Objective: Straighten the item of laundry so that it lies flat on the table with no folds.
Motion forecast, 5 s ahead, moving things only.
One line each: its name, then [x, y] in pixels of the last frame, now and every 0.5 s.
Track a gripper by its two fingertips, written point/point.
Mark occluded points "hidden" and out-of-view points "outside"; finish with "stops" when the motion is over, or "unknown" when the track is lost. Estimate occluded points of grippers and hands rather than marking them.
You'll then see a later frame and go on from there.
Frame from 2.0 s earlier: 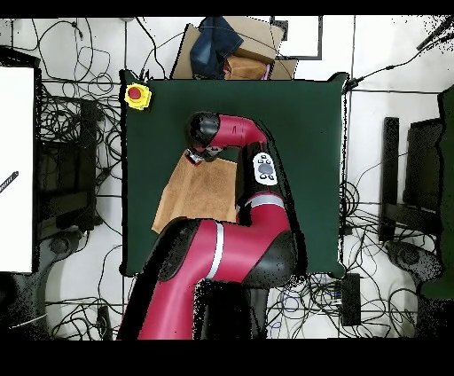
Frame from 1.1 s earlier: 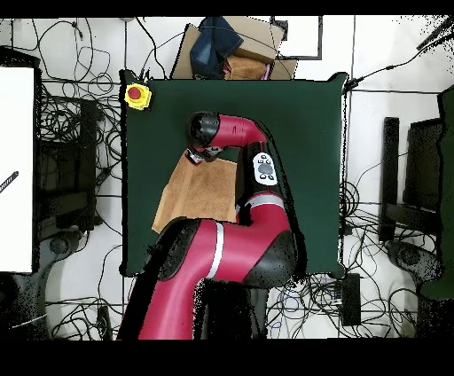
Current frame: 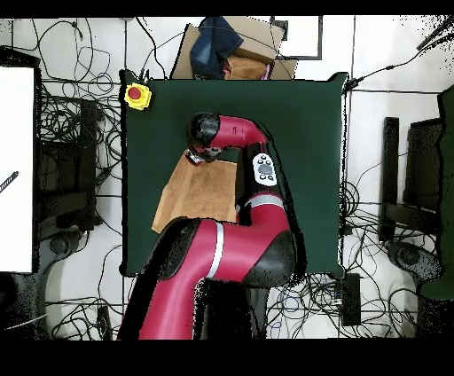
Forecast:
gripper: [200, 160]/[200, 160] [200, 161]/[200, 161] [200, 163]/[200, 163] [202, 164]/[202, 164] [205, 165]/[205, 165] [205, 166]/[205, 166] [209, 167]/[209, 167] [209, 168]/[209, 168] [213, 172]/[213, 172] [216, 175]/[216, 175] [221, 177]/[221, 177]

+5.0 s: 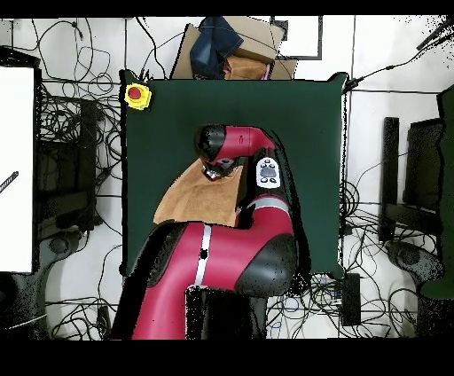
gripper: [220, 176]/[220, 176] [221, 178]/[221, 178] [221, 178]/[221, 178] [218, 182]/[224, 176] [217, 183]/[225, 175] [217, 184]/[224, 176] [217, 178]/[224, 169] [210, 168]/[217, 158] [209, 166]/[216, 156] [210, 169]/[217, 160] [211, 169]/[218, 160]

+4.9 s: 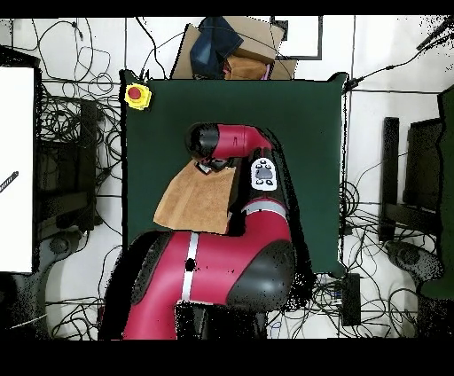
gripper: [211, 170]/[218, 161] [211, 162]/[219, 153] [212, 158]/[221, 149] [212, 155]/[221, 147] [206, 153]/[215, 144] [204, 154]/[212, 147] [201, 155]/[209, 147] [199, 157]/[208, 149] [199, 162]/[207, 154] [198, 167]/[206, 159] [201, 167]/[208, 160]

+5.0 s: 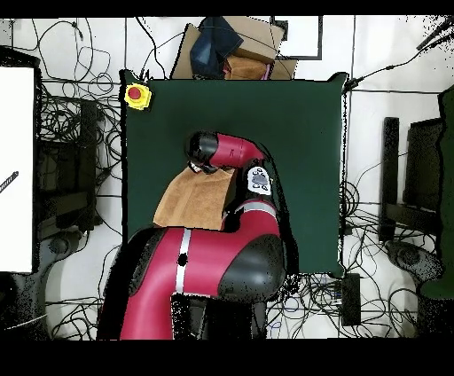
tan towel: [206, 201] [206, 201] [206, 201] [207, 198] [209, 195] [209, 195] [209, 194] stops
gripper: [201, 167]/[208, 160] [207, 165]/[207, 165] [207, 165]/[207, 165] [208, 155]/[208, 155] [208, 150]/[208, 150] [208, 150]/[208, 150] [206, 148]/[206, 148] [204, 147]/[204, 147] [204, 146]/[204, 146] stops

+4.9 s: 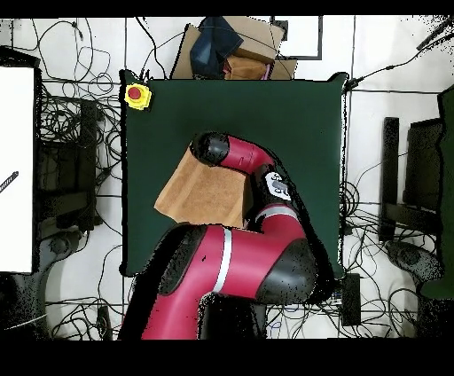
gripper: [205, 144]/[205, 144] [201, 146]/[208, 141] [200, 146]/[209, 139] [200, 145]/[209, 137] [205, 137]/[215, 128] [227, 139]/[237, 130] [240, 158]/[249, 149] [251, 182]/[262, 175] [258, 181]/[258, 181] [259, 179]/[261, 178] [255, 181]/[266, 173]

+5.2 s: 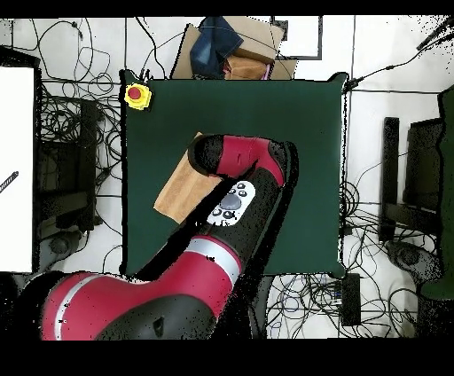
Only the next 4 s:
gripper: [255, 180]/[266, 173] [259, 176]/[262, 174] [261, 175]/[261, 175] [256, 179]/[267, 172] [258, 179]/[270, 172] [264, 176]/[264, 176] [261, 177]/[266, 174] [258, 179]/[270, 172] [255, 175]/[267, 168]

